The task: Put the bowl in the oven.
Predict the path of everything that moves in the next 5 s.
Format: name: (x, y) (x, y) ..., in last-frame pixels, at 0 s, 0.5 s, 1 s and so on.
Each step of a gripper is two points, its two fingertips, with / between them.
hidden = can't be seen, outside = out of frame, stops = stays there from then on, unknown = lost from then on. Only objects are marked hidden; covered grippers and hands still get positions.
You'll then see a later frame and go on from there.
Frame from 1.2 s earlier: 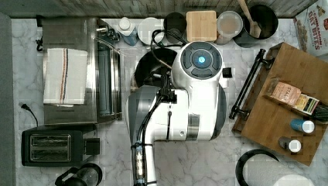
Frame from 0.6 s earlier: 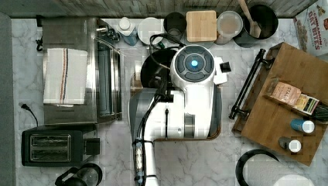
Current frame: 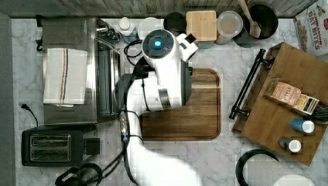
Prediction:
gripper: (178, 75)/(173, 75) (145, 81)/(140, 82) (123, 80)/(119, 81) (109, 77)/(104, 78) (108, 79)/(104, 79) (125, 79)/(111, 75) (137, 79)/(118, 74) (140, 75)/(120, 69) stops

